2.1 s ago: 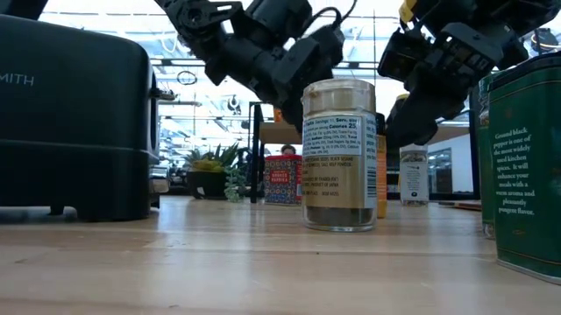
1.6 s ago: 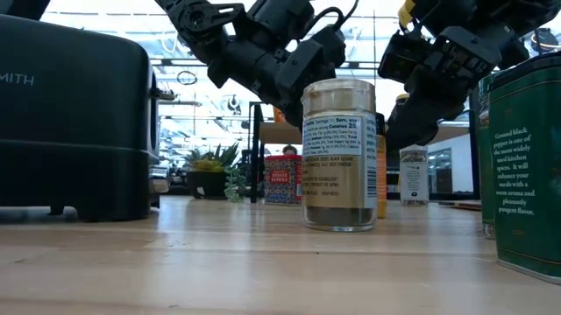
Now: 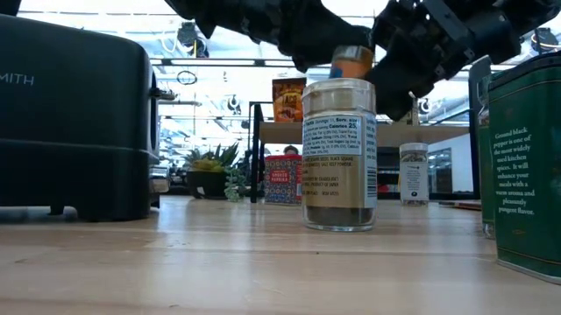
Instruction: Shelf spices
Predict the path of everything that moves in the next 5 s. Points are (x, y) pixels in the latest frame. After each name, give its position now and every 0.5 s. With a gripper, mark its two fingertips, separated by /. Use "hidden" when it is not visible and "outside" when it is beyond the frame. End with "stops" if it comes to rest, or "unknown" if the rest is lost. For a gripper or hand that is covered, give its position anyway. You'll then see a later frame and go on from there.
orange spice bottle with black cap: (350, 77) (347, 65) (347, 22) (353, 11) (353, 8) (352, 6) (350, 6) (340, 7) (352, 1) hidden hidden
robot's left gripper: (361, 52)/(362, 38) (360, 42)/(361, 26) (355, 2)/outside outside outside outside outside outside outside (342, 1)/outside outside
robot's right gripper: (350, 97)/(344, 114) (347, 86)/(342, 102) (356, 23)/(344, 54) (336, 27)/(329, 55) (335, 33)/(331, 47) (334, 29)/(330, 42) (333, 26)/(329, 39) (322, 17)/(320, 28) outside/(328, 12) outside outside

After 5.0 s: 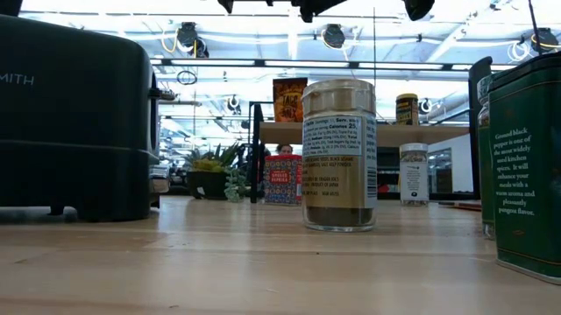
orange spice bottle with black cap: hidden (379, 0) (364, 0) (364, 0) (364, 2) (359, 5) (359, 9) (359, 12) (359, 14) stops
robot's left gripper: outside outside outside outside outside (373, 11)/outside (371, 18)/(374, 8) (372, 21)/(375, 10) stops
robot's right gripper: outside outside outside/(345, 9) (348, 1)/(345, 14) (361, 8)/(358, 27) outside outside outside outside outside/(361, 6) outside/(361, 4)

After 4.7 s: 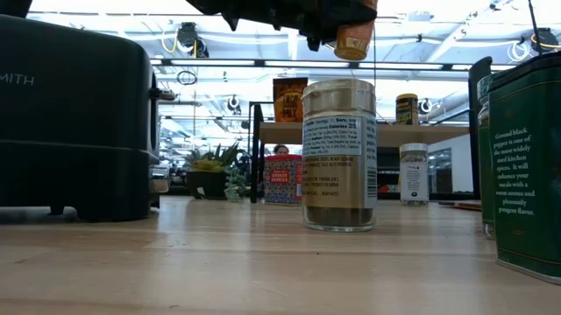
orange spice bottle with black cap: (358, 17) (358, 17) (357, 17) (356, 15) (361, 64) (371, 146) (373, 163) stops
robot's left gripper: (372, 24)/(375, 13) (372, 25)/(375, 14) (372, 25)/(376, 10) (372, 25)/(377, 9) (368, 41)/(375, 21) (362, 54)/(364, 42) (352, 71)/(344, 56) (335, 90)/(322, 75) (338, 97)/(326, 84) (342, 97)/(332, 85) (350, 91)/(341, 79)
robot's right gripper: outside/(361, 4) outside/(361, 4) outside/(361, 2) outside/(361, 2) outside outside (396, 15)/(392, 26) (379, 78)/(375, 86) (369, 89)/(369, 89) (369, 109)/(369, 109) (369, 121)/(369, 121)

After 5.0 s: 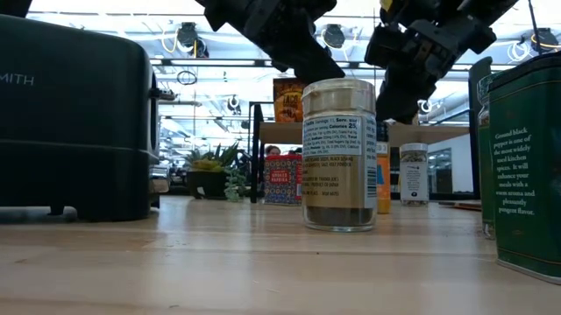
glass seasoning jar with tan label: (339, 155) (339, 155) (339, 155) (339, 155) (339, 155) (344, 155) (352, 154) stops
robot's left gripper: (350, 91)/(341, 79) (351, 93)/(342, 81) (350, 95)/(343, 85) (359, 97)/(354, 88) (365, 113)/(368, 120) (369, 125)/(370, 146) (377, 115)/(381, 133) (373, 125)/(381, 123) (369, 132)/(376, 126) (368, 143)/(377, 136) (367, 144)/(371, 140)
robot's right gripper: (369, 121)/(369, 121) (366, 128)/(366, 128) (365, 121)/(365, 121) (368, 85)/(368, 85) (372, 70)/(372, 70) stops

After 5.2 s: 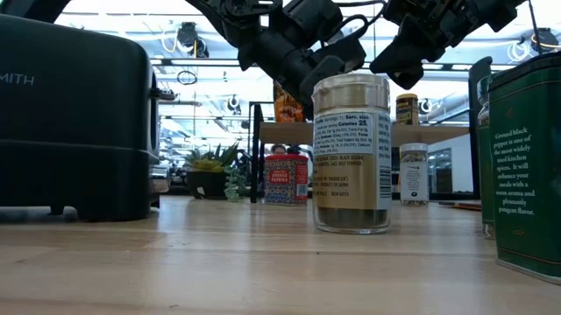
orange spice bottle with black cap: (365, 163) (360, 154) (355, 96) (341, 58) (326, 19) (325, 45) (328, 78) (329, 89) (330, 97) hidden hidden
robot's left gripper: (368, 143)/(371, 140) (361, 133)/(364, 129) (351, 71)/(355, 62) (340, 15)/(345, 6) (322, 6)/outside (321, 30)/(327, 25) (326, 62)/(332, 59) (328, 78)/(334, 76) (327, 81)/(333, 79) (327, 89)/(333, 87) (328, 88)/(334, 86)
robot's right gripper: (372, 69)/(372, 69) (383, 67)/(383, 67) (409, 65)/(409, 65) (420, 73)/(420, 73) (423, 72)/(423, 72) (410, 84)/(410, 84) (401, 93)/(401, 93) (402, 104)/(402, 104) (398, 102)/(398, 102) stops

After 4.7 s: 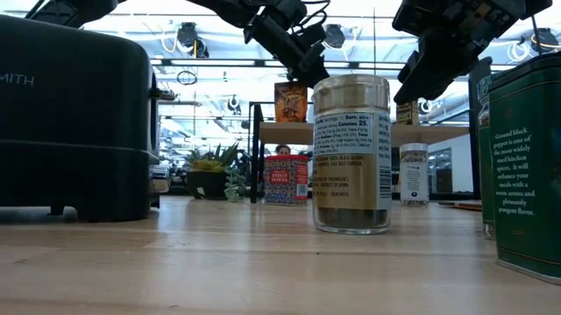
robot's left gripper: (328, 88)/(334, 86) (329, 88)/(335, 86) (329, 87)/(336, 85) (330, 85)/(338, 83) (333, 81)/(340, 79) (336, 46)/(342, 45) (322, 22)/(324, 21) (306, 3)/outside (311, 42)/(310, 36) (304, 58)/(306, 50) (294, 88)/(296, 83)
robot's right gripper: (397, 101)/(397, 101) (397, 101)/(397, 101) (398, 101)/(398, 101) (398, 101)/(398, 101) (396, 101)/(396, 101) (396, 101)/(396, 101) (398, 101)/(398, 101) (400, 95)/(397, 99) (395, 82)/(389, 90) (384, 66)/(376, 80) (333, 109)/(333, 120)

